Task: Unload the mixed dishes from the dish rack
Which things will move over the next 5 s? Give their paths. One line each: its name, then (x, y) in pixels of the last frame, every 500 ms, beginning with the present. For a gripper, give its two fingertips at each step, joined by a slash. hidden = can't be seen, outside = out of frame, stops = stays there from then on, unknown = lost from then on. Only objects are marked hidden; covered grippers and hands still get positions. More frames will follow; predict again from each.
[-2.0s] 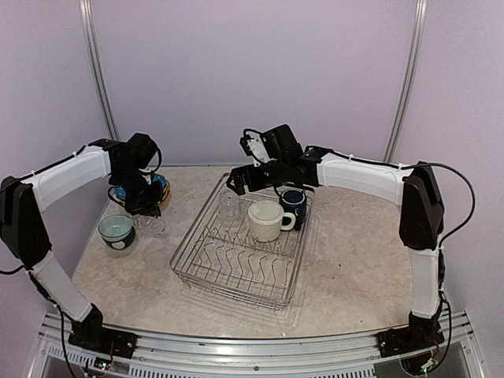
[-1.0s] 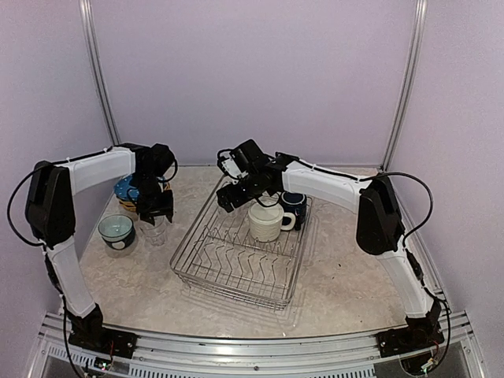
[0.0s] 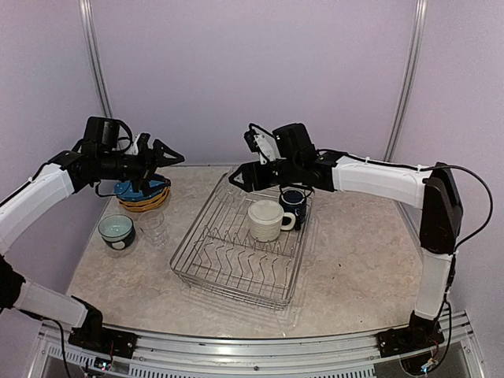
clear drinking glass: (235, 187) (238, 168) (242, 159) (235, 162) (199, 175) (154, 202) (148, 214) (148, 221) stops
robot's left gripper: (170, 181)/(183, 159) (209, 169)/(212, 146) (227, 165)/(227, 149) (230, 155)/(230, 154) (196, 161)/(196, 160) (158, 201)/(159, 201) (153, 209)/(154, 209) (151, 214)/(159, 212) (142, 206)/(162, 200) (139, 192)/(161, 182) (141, 187)/(163, 177)
robot's right gripper: (233, 180)/(248, 176) (249, 157)/(254, 163) (252, 148)/(253, 155) (251, 152)/(251, 160) (254, 167)/(267, 175) (273, 185)/(296, 185) (276, 190)/(300, 190) (274, 196)/(301, 188) (280, 203)/(308, 197) (276, 198)/(304, 193) (279, 200)/(307, 196)

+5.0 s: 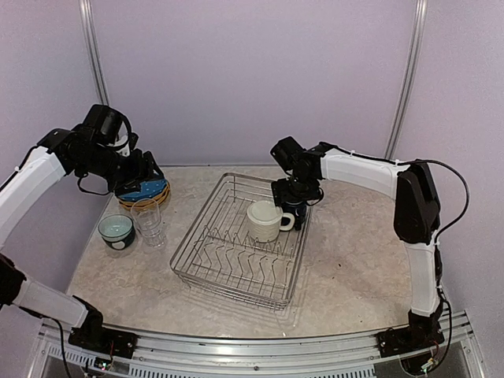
dark blue mug: (293, 209) (291, 211) (287, 205) (280, 186) (273, 173) (270, 162) (266, 162) (261, 163) (255, 172) (237, 178) (231, 176)
robot's left gripper: (141, 187)/(163, 177) (145, 187)/(167, 176) (151, 182)/(172, 169) (181, 169)/(194, 150) (220, 165)/(225, 145) (230, 167)/(235, 150) (251, 165)/(253, 156) (252, 166)/(252, 165) (242, 180)/(243, 178) (220, 184)/(221, 183) (216, 184)/(218, 183)
robot's right gripper: (279, 201)/(306, 197) (276, 204)/(304, 200) (275, 201)/(301, 196) (274, 169)/(297, 173) (274, 161)/(280, 175) (280, 143)/(273, 159) (272, 143)/(260, 163) (270, 147)/(261, 167) (267, 163)/(266, 183) (261, 180)/(277, 190) (234, 190)/(256, 181)

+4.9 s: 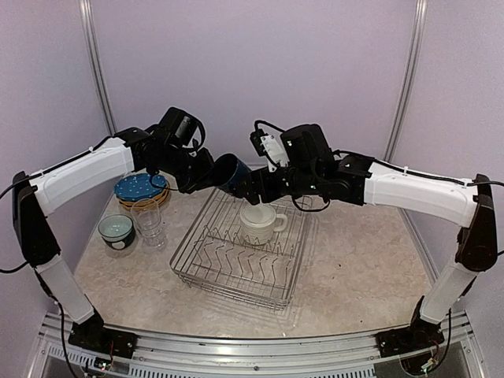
dark blue mug: (232, 175) (230, 177) (229, 176) (228, 175) (261, 163) (359, 166) (374, 204) (367, 206) stops
robot's left gripper: (217, 182)/(218, 181) (213, 186)/(214, 185) (212, 183)/(214, 182) (211, 181)/(221, 175) (198, 172)/(219, 156) (219, 187)/(243, 173) (240, 203)/(267, 197) (239, 211)/(270, 212) (236, 210)/(267, 212) (213, 191)/(242, 186) (203, 192)/(230, 185)
robot's right gripper: (236, 188)/(259, 180) (229, 197)/(245, 188) (233, 194)/(236, 192) (238, 191)/(241, 189) (272, 178)/(276, 176) (371, 183)/(375, 183) (374, 210)/(377, 210) (369, 212)/(373, 212) (359, 202)/(382, 202) (307, 205)/(327, 188) (280, 223)/(292, 204)

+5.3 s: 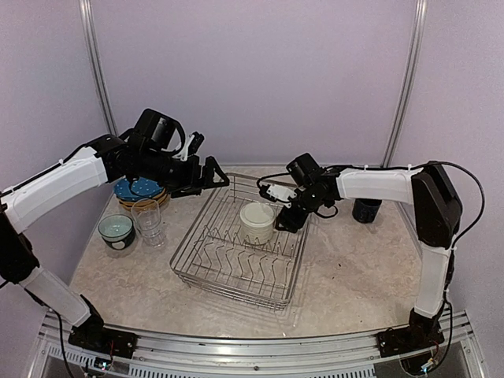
cream mug: (260, 224) (255, 221) (258, 220) (259, 209) (262, 208) (265, 211) (263, 209) (261, 209) (259, 211) (258, 213) hidden
robot's left gripper: (201, 190)/(228, 183) (200, 189)/(227, 180) (196, 178)/(223, 166) (198, 158)/(216, 138) (208, 174)/(226, 157) (239, 209)/(258, 211) (243, 209)/(257, 216) (229, 201)/(250, 208) (180, 173)/(204, 168) (159, 163)/(181, 153) (155, 164)/(177, 153)
robot's right gripper: (277, 229)/(285, 214) (271, 229)/(273, 225) (274, 223)/(276, 221) (278, 181)/(280, 181) (277, 195)/(280, 197) (279, 195)/(282, 198) (278, 195)/(281, 198) (276, 181)/(295, 188) (257, 196)/(279, 174) (254, 218)/(267, 192) (262, 212)/(269, 196)

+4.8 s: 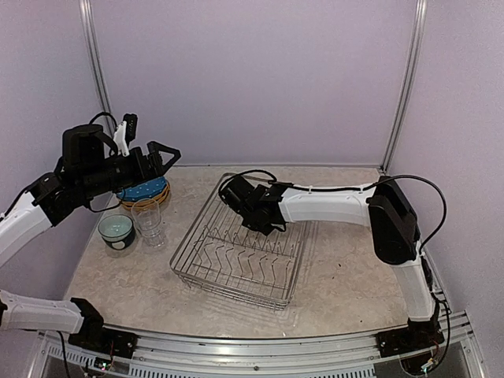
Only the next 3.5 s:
cream mug: hidden hidden hidden (319, 169) (365, 247) stops
robot's left gripper: (156, 164)/(178, 154) (153, 163)/(174, 153) (156, 166)/(178, 156) (157, 165)/(179, 154) (157, 159)/(179, 147) (149, 151)/(172, 139) (114, 127)/(140, 114) (80, 113)/(105, 95)
robot's right gripper: (260, 217)/(269, 194) (263, 200)/(265, 195) (261, 197)/(262, 196) (347, 163)/(349, 162) (377, 247)/(379, 247) (364, 234)/(384, 234) (388, 145)/(418, 147) (437, 108)/(464, 109)

